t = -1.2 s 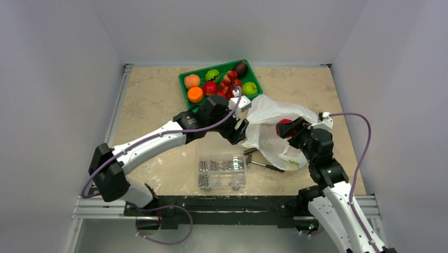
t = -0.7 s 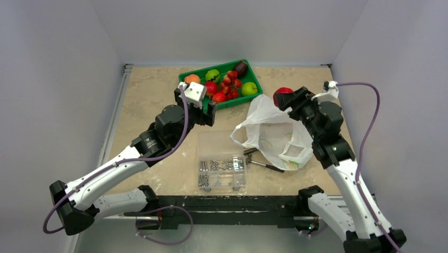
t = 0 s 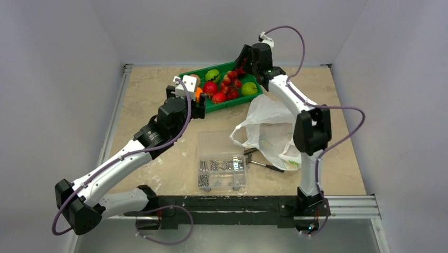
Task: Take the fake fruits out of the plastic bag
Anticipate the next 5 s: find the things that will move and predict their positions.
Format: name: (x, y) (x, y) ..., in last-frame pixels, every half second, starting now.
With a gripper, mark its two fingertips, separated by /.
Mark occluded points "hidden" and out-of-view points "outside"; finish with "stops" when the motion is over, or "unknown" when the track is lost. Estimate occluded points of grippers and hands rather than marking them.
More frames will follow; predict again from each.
white plastic bag: (276, 133) (280, 133) (281, 133) (281, 133) (282, 132) (283, 132) (282, 131) (281, 128) (280, 122) (281, 124) (282, 131)
dark red fake fruit: (242, 71) (242, 79) stops
bright red fake apple: hidden hidden hidden hidden hidden hidden hidden (272, 116) (269, 115) (269, 118) (277, 127)
robot's left gripper: (184, 95)/(203, 99) (188, 96)/(206, 100) (202, 98)/(219, 106) (234, 119)/(243, 132) (245, 135)/(249, 142) (246, 140)/(246, 140) stops
robot's right gripper: (238, 61)/(250, 66) (236, 76)/(248, 78) (236, 72)/(252, 75) (257, 85)/(275, 89) (275, 121)/(290, 125) (268, 130)/(280, 137) (265, 118)/(278, 128) (267, 105)/(279, 117) (266, 103)/(276, 114) (267, 106)/(276, 115) (275, 124)/(285, 130)

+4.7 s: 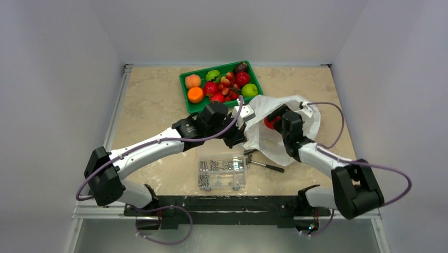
white plastic bag: (282, 129) (281, 132) (281, 133) (280, 134) (282, 135) (282, 133) (282, 134) (281, 135) (290, 135) (334, 133) (330, 136)
bright red fake apple: (272, 122) (280, 126) (274, 111) (235, 93) (209, 94) (204, 100) stops
robot's left gripper: (246, 140)/(246, 140) (246, 141)/(246, 141) (237, 126)/(247, 140) (210, 103)/(224, 114) (192, 95)/(208, 102) (191, 94)/(208, 101) (192, 94)/(208, 101) (189, 93)/(205, 99) (192, 95)/(208, 101) (195, 97)/(210, 104) (188, 95)/(209, 106)
robot's right gripper: (270, 113)/(280, 121) (277, 122)/(288, 128) (277, 103)/(289, 107) (240, 74)/(252, 78) (203, 90)/(216, 92) (198, 96)/(211, 97) (196, 98)/(213, 96) (211, 88)/(231, 87) (236, 129)/(253, 127) (279, 119)/(298, 125) (287, 92)/(310, 97)

